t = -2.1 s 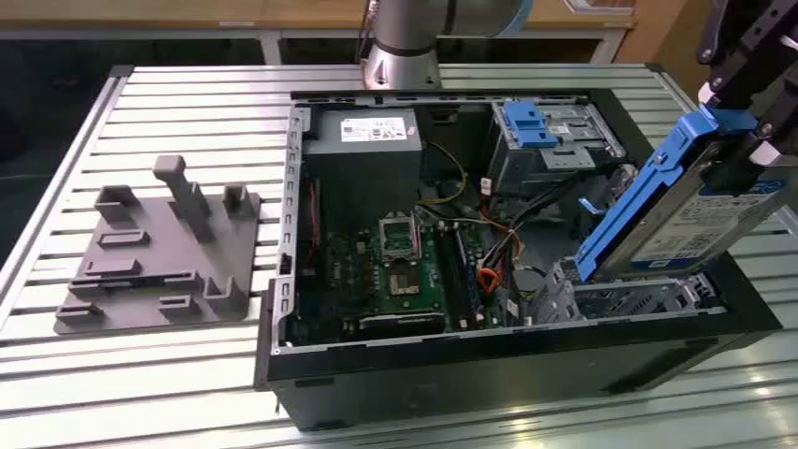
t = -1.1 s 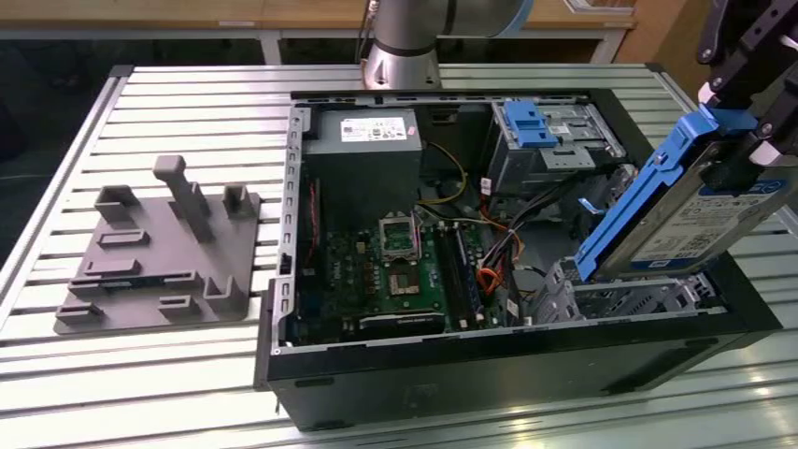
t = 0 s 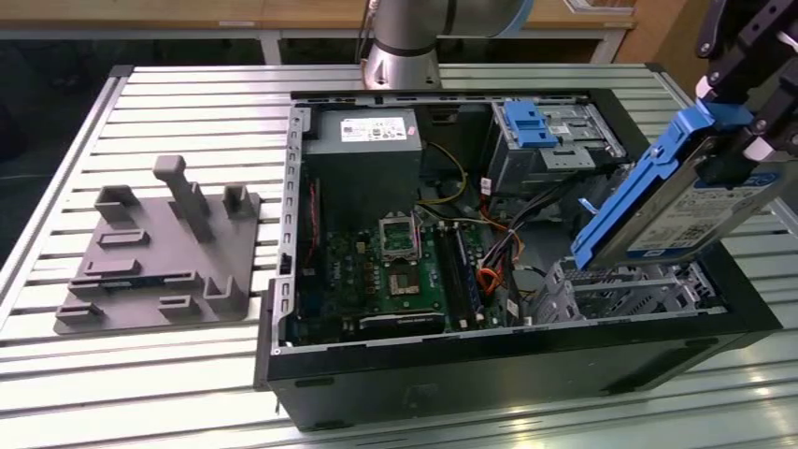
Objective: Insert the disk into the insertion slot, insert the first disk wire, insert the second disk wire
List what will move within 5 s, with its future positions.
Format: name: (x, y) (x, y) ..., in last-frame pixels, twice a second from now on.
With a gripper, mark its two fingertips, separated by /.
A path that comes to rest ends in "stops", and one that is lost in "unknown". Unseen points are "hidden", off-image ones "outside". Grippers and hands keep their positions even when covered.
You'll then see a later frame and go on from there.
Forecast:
hard disk in blue caddy: (696, 190) (693, 183) (693, 181) (693, 181) (707, 177) (710, 176) (706, 176) (703, 179) (700, 182) (697, 185) (694, 187)
gripper: (687, 141)/(711, 172) (685, 136)/(708, 167) (684, 134)/(706, 165) (685, 133)/(707, 165) (701, 131)/(723, 162) (704, 130)/(726, 161) (698, 131)/(719, 161) (692, 137)/(712, 167) (687, 143)/(707, 173) stops

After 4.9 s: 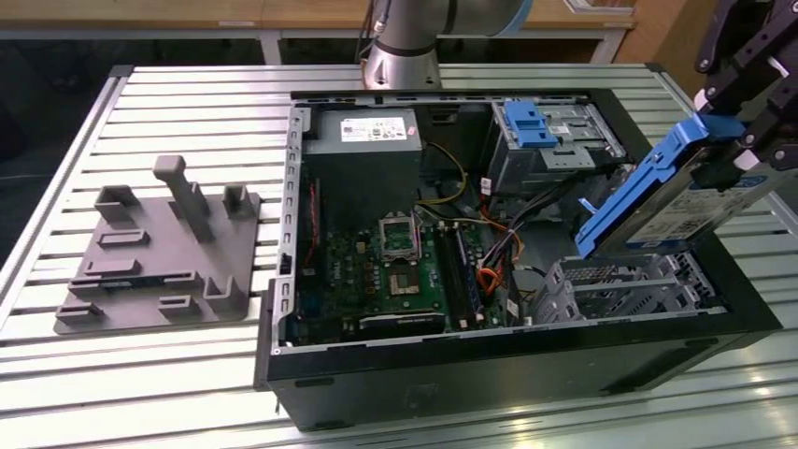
hard disk in blue caddy: (694, 187) (694, 188) (693, 190) (692, 194) (689, 197) (688, 199) (686, 201) (684, 203) (683, 205) stops
gripper: (685, 147)/(704, 176) (684, 148)/(703, 178) (683, 152)/(702, 181) (681, 155)/(700, 185) (678, 159)/(697, 189) (676, 163)/(695, 192) (675, 165)/(693, 194) (674, 167)/(692, 196) (672, 169)/(690, 199) stops

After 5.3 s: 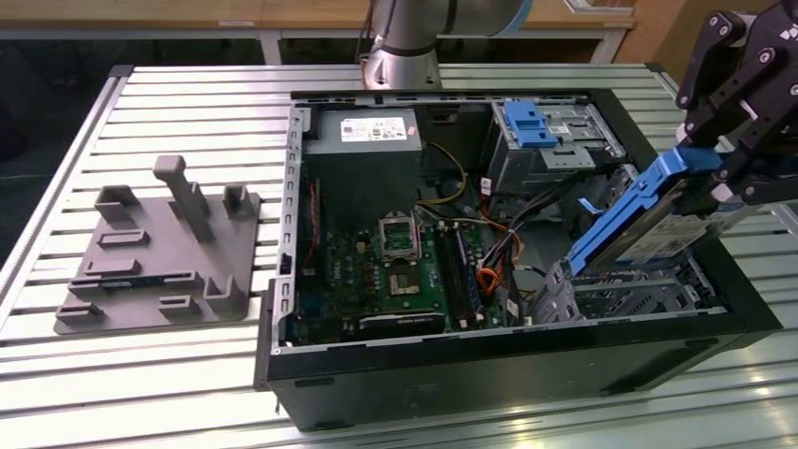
hard disk in blue caddy: (678, 211) (677, 213) (675, 216) (673, 219) (671, 221) (668, 224) (666, 227) (662, 232) (658, 237) (653, 243) (648, 249)
gripper: (668, 175)/(686, 204) (667, 177)/(684, 206) (664, 180)/(682, 209) (663, 183)/(680, 212) (660, 186)/(677, 214) (658, 189)/(674, 218) (654, 193)/(671, 222) (651, 198)/(667, 227) (647, 203)/(663, 232) (642, 210)/(657, 239) (637, 218)/(652, 247)

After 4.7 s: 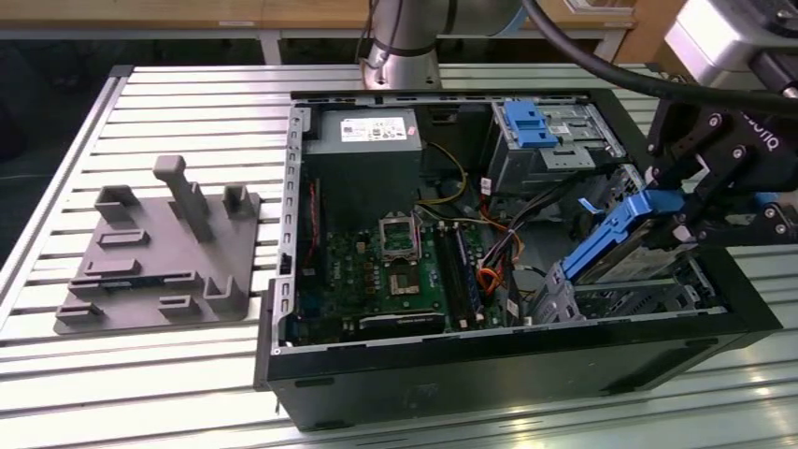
hard disk in blue caddy: (651, 246) (634, 263) (599, 295) (592, 302) stops
gripper: (640, 214)/(655, 242) (634, 214)/(654, 253) (632, 206)/(660, 260) (632, 206)/(660, 261) (631, 206)/(659, 261) (631, 206)/(659, 261) (634, 212)/(663, 266) (639, 224)/(672, 278) (644, 235)/(683, 287) (652, 248)/(696, 300) (648, 245)/(688, 295)

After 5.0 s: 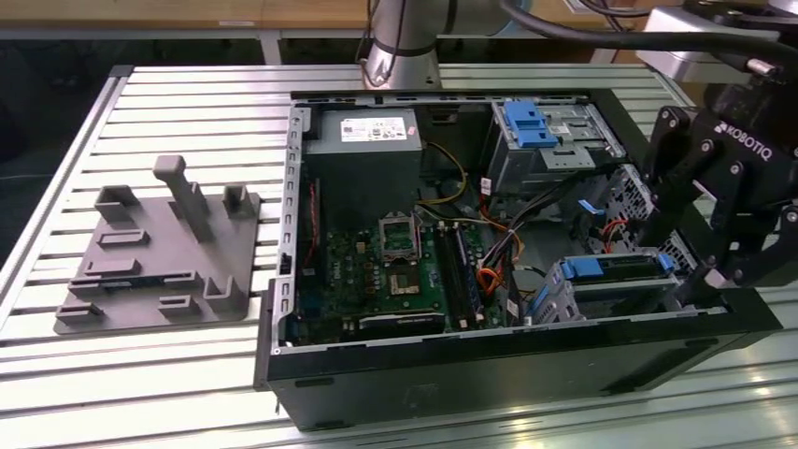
gripper: (648, 245)/(688, 295) (637, 227)/(674, 272) (634, 217)/(670, 259) (637, 214)/(673, 253) (644, 218)/(672, 248) (651, 215)/(676, 241) (646, 204)/(670, 228) (642, 197)/(665, 219) (656, 198)/(680, 220) (652, 201)/(672, 223) (645, 199)/(664, 220)

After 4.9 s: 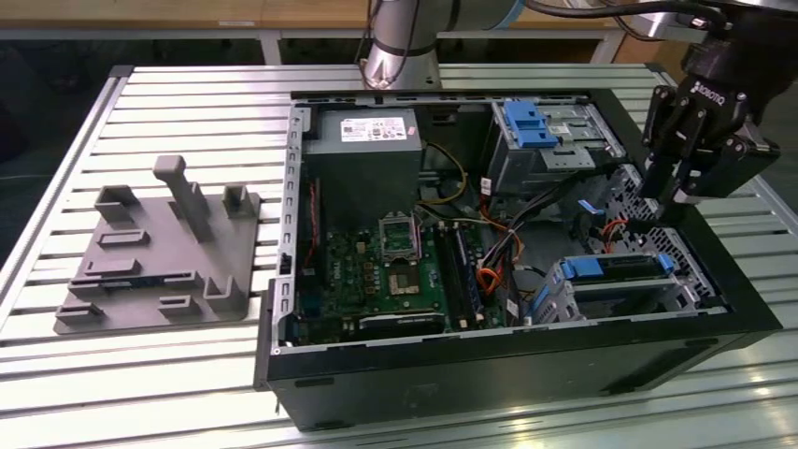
gripper: (647, 200)/(665, 222) (642, 200)/(660, 221) (635, 204)/(653, 225) (634, 207)/(652, 228) (635, 208)/(653, 229) (634, 209)/(652, 230) (634, 210)/(652, 231) (635, 211)/(653, 232) (635, 213)/(653, 233) (637, 217)/(651, 233) (637, 219)/(651, 235)

